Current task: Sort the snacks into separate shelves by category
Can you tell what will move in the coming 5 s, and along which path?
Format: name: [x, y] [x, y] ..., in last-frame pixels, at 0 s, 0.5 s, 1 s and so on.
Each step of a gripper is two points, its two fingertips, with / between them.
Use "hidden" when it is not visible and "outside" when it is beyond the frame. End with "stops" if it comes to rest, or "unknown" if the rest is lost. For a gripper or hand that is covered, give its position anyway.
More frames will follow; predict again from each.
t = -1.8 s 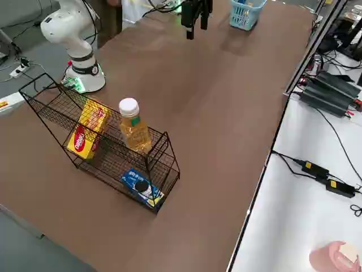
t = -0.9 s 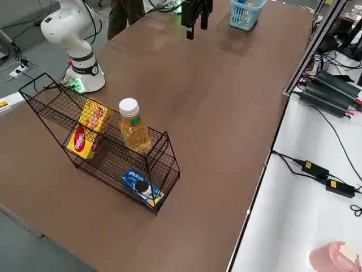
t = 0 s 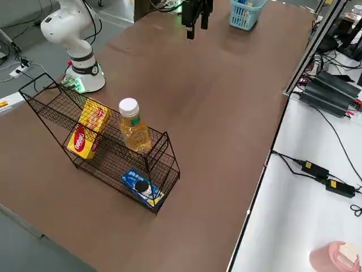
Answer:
blue Oreo box: [241, 10] [241, 10] [241, 10] [241, 10] [241, 10] [241, 10] [241, 10] hidden hidden hidden [228, 18]
robot's left gripper: outside outside outside outside outside outside outside outside outside outside [230, 8]/[230, 6]
robot's right gripper: [191, 38]/[204, 29] [191, 38]/[204, 29] [193, 36]/[205, 27] [195, 35]/[207, 26] [200, 32]/[212, 20] [199, 34]/[211, 22] [193, 35]/[205, 24] [191, 35]/[203, 24] [188, 36]/[200, 25] stops

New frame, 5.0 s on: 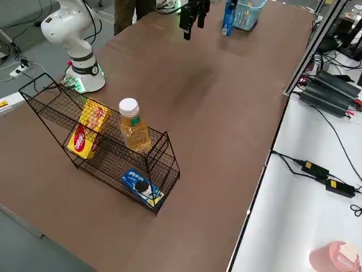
blue Oreo box: [228, 18] [218, 33] [208, 49] [200, 62] stops
robot's left gripper: [230, 8]/[230, 6] [205, 36]/[207, 33] [202, 47]/[205, 44] [200, 52]/[203, 49] [201, 51]/[205, 47] [207, 46]/[209, 42] [229, 17]/[228, 14] outside outside outside outside
robot's right gripper: [187, 38]/[200, 27] [191, 44]/[202, 33] [192, 49]/[203, 37] [195, 51]/[206, 40] [199, 53]/[209, 41] [198, 53]/[208, 42] [199, 53]/[209, 42] [210, 46]/[217, 35] [213, 41]/[218, 31] [210, 48]/[215, 39] [207, 52]/[211, 43]

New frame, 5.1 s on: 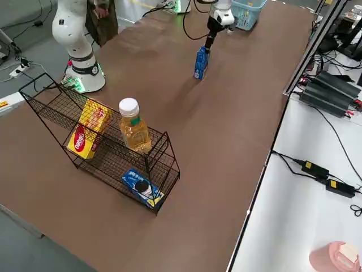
blue Oreo box: [202, 63] [202, 63] [202, 63] [202, 63] [202, 63] [202, 63] [201, 63] [199, 64] [198, 65] [192, 72] [184, 81]
robot's left gripper: outside [255, 4]/[246, 2] [253, 9]/[244, 7] [250, 12]/[245, 11] [249, 13]/[245, 13] [249, 15]/[245, 14] [250, 12]/[247, 11] outside outside outside outside
robot's right gripper: [207, 52]/[211, 43] [205, 55]/[210, 46] [206, 56]/[210, 47] [205, 56]/[209, 47] [205, 56]/[209, 47] [204, 57]/[208, 48] [204, 59]/[208, 50] [205, 60]/[208, 53] [203, 60]/[205, 54] [200, 64]/[201, 58] [196, 69]/[193, 64]

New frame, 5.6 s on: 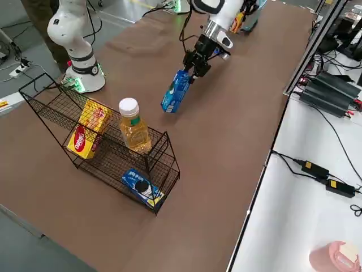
blue Oreo box: [176, 92] [166, 103] [157, 113] [148, 121] [139, 129] [134, 136] [130, 143] [126, 150] [126, 154] [127, 157] [127, 157]
yellow Nabati wafer pack: [239, 19] [228, 38] [219, 51] [211, 61] [202, 70] [201, 73] stops
robot's left gripper: [244, 19]/[240, 18] [235, 39]/[231, 38] [224, 53]/[219, 53] [210, 63]/[206, 63] [202, 68]/[198, 68] [202, 69]/[198, 68] [202, 69]/[198, 68] [203, 70]/[199, 69] [205, 71]/[199, 69] [212, 67]/[199, 64] [221, 47]/[207, 44]
robot's right gripper: [190, 83]/[183, 77] [183, 94]/[176, 87] [171, 104]/[164, 97] [163, 114]/[155, 108] [156, 120]/[148, 113] [149, 126]/[141, 120] [141, 135]/[133, 128] [141, 138]/[133, 131] [149, 139]/[133, 128] [149, 139]/[133, 128] [161, 130]/[150, 118]

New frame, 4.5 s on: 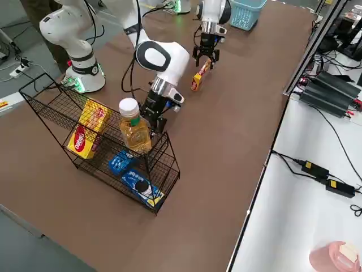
robot's left gripper: [212, 67]/[199, 64] [221, 47]/[207, 44] [252, 25]/[236, 24] [270, 6]/[256, 3] outside outside outside outside outside outside outside
robot's right gripper: [149, 139]/[133, 128] [161, 130]/[150, 118] [172, 116]/[169, 103] [179, 103]/[184, 89] [184, 85]/[200, 77] [186, 78]/[204, 74] [185, 75]/[203, 71] [183, 74]/[200, 74] [189, 79]/[204, 83] [191, 82]/[204, 89] [189, 81]/[202, 87]

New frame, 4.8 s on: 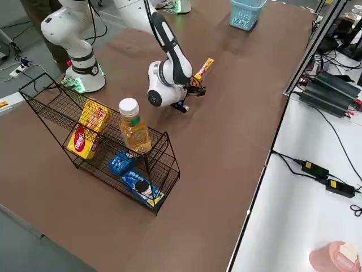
yellow Nabati wafer pack: [202, 74] [202, 74] [202, 74] [202, 74] [203, 74] [204, 74] [200, 78] [190, 88] [179, 98] [173, 102] [167, 104]
robot's right gripper: [190, 82]/[203, 88] [187, 82]/[201, 88] [188, 81]/[201, 87] [189, 80]/[203, 85] [194, 81]/[201, 83] [197, 81]/[202, 82] [196, 81]/[203, 81] [189, 86]/[196, 84] [184, 96]/[190, 93] [180, 94]/[183, 91] [183, 90]/[183, 88]

